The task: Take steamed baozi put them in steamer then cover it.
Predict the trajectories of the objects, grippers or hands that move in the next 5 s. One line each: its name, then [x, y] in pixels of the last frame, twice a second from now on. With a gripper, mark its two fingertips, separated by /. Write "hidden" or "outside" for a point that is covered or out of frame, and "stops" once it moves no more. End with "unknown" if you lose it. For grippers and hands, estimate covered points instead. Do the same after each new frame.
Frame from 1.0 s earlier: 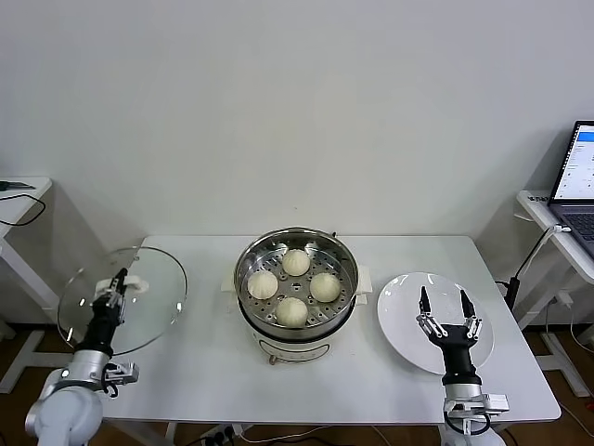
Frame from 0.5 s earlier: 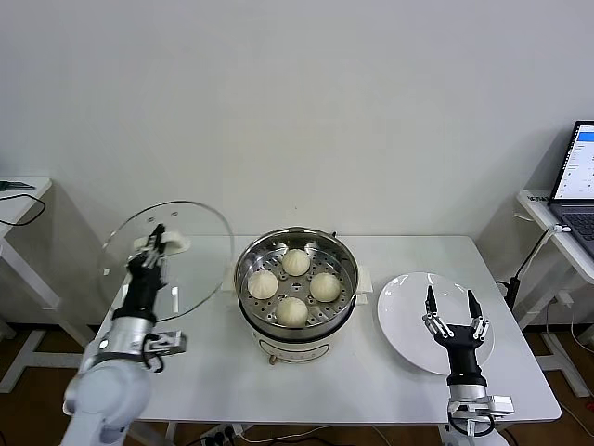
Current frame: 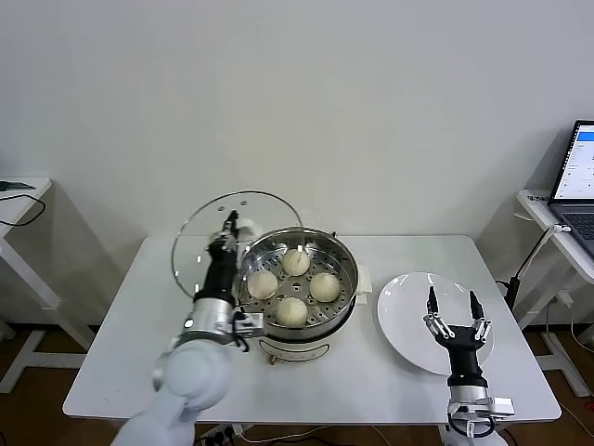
glass lid with white handle: [238, 247] [271, 262] [281, 267] [290, 272] [294, 276] stops
robot's left gripper: [228, 209]/[230, 213] [270, 222]/[271, 226] [289, 230]/[289, 234] [293, 235]/[293, 239] [296, 237]/[296, 241] [300, 239]/[300, 243] [301, 239]/[301, 243] [301, 239]/[302, 244] [293, 236]/[294, 256] [268, 244]/[276, 271] [197, 253]/[235, 276]
robot's right gripper: [474, 293]/[435, 289] [467, 296]/[428, 292] [462, 298]/[424, 294] [459, 299]/[421, 296] [457, 300]/[419, 297] [451, 301]/[414, 298] [450, 301]/[413, 299] [450, 302]/[413, 299] [451, 300]/[413, 298] [451, 299]/[413, 297] [447, 297]/[409, 296]

